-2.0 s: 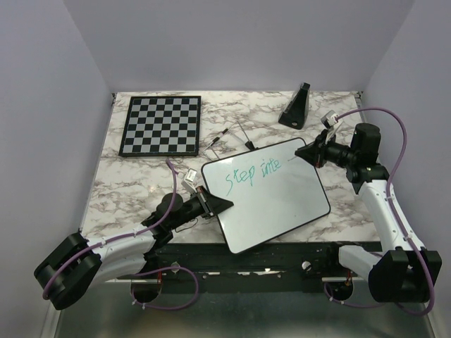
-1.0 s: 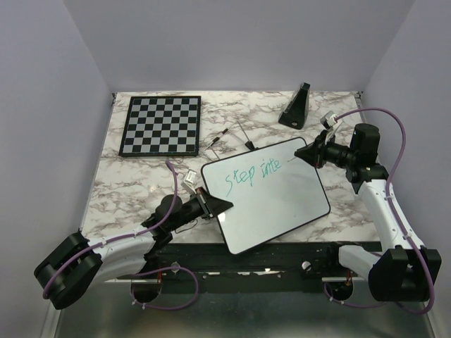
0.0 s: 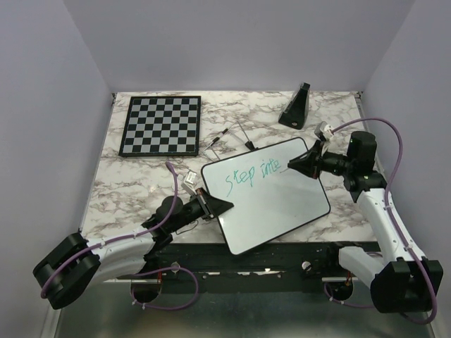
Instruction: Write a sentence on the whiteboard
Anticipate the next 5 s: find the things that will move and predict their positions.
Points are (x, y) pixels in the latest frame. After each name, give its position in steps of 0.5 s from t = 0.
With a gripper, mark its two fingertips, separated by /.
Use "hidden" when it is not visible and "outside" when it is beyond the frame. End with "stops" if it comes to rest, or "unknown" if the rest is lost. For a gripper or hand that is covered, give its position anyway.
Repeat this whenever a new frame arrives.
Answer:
green-ink marker: (295, 165) (277, 183) (271, 188) (269, 189) (267, 191) (268, 191) (270, 188) (271, 184) (271, 183) (272, 189) (272, 186)
robot's right gripper: (288, 163)/(289, 162) (270, 182)/(270, 180) (262, 188)/(263, 186) (260, 189)/(260, 187) (258, 191)/(258, 190) (260, 193)/(260, 191) (260, 199)/(261, 197) (263, 185)/(264, 183) (263, 184)/(263, 182) (264, 191)/(265, 189) (265, 191)/(266, 189)

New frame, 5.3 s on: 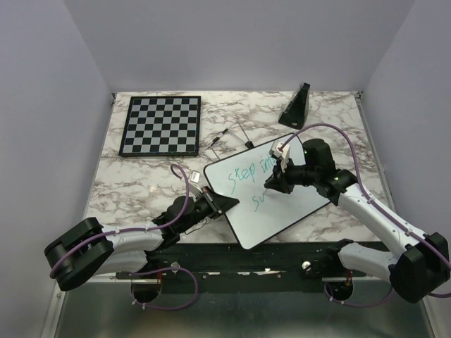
robot's right gripper: (265, 184)/(265, 182) (265, 186)/(266, 184) (272, 185)/(273, 183) (272, 183)/(272, 181) (274, 182)/(274, 180) (273, 183)/(273, 182) (274, 182)/(274, 181) (273, 183)/(274, 181) (272, 182)/(273, 181) stops

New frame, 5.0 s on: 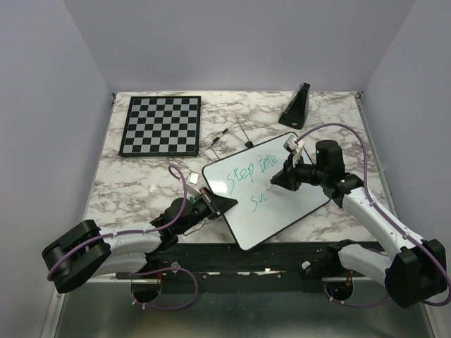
robot's right gripper: (271, 180)/(272, 179) (270, 185)/(270, 184) (271, 186)/(271, 185) (274, 179)/(275, 178) (276, 177)/(277, 175) (273, 177)/(274, 176) (274, 184)/(275, 182) (277, 180)/(278, 179) (278, 175)/(279, 174) (277, 172)/(278, 171) (276, 177)/(277, 176)

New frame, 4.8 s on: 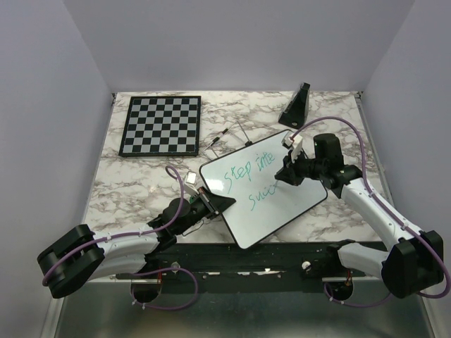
green-ink marker: (282, 175) (282, 176) (282, 177) (283, 177) (284, 174) (285, 171) (289, 168) (289, 170) stops
robot's right gripper: (276, 175)/(277, 174) (277, 178)/(278, 177) (280, 176)/(281, 175) (276, 177)/(277, 176) (275, 175)/(276, 174) (278, 171)/(279, 169) (284, 166)/(285, 165) (283, 169)/(284, 168) stops

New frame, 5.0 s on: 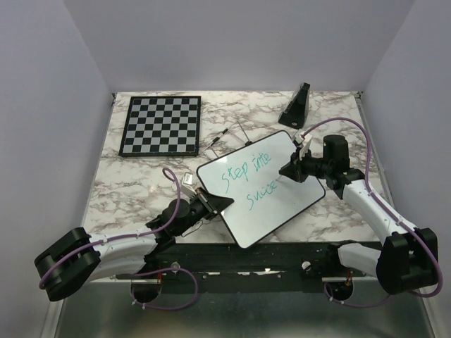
green-ink marker: (286, 171) (287, 173) (288, 176) (289, 176) (294, 167) (293, 166) (292, 167) (291, 168) (294, 169) (292, 175) (300, 156)
robot's right gripper: (280, 170)/(281, 169) (280, 173)/(281, 172) (282, 176)/(283, 175) (281, 179)/(282, 178) (290, 163)/(291, 162) (288, 165)/(289, 164) (285, 166)/(287, 165) (285, 168)/(286, 168) (289, 169)/(290, 169) (286, 176)/(287, 175) (296, 149)/(297, 148)

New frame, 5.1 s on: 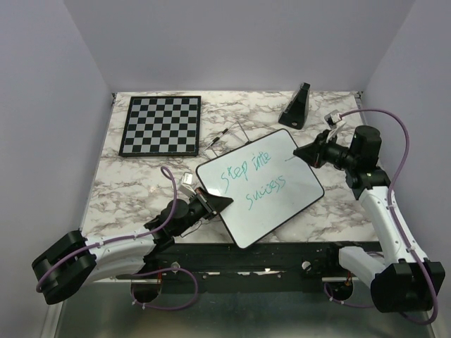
green-ink marker: (301, 153) (301, 156) (300, 159) (300, 161) (301, 161) (303, 163) (304, 166) (307, 158) (306, 158) (304, 159) (303, 161)
robot's right gripper: (295, 150)/(297, 150) (294, 157)/(295, 156) (295, 158)/(296, 156) (295, 159)/(296, 158) (296, 159)/(297, 158) (297, 162)/(298, 160) (298, 165)/(299, 164) (301, 158)/(302, 156) (299, 160)/(300, 159) stops

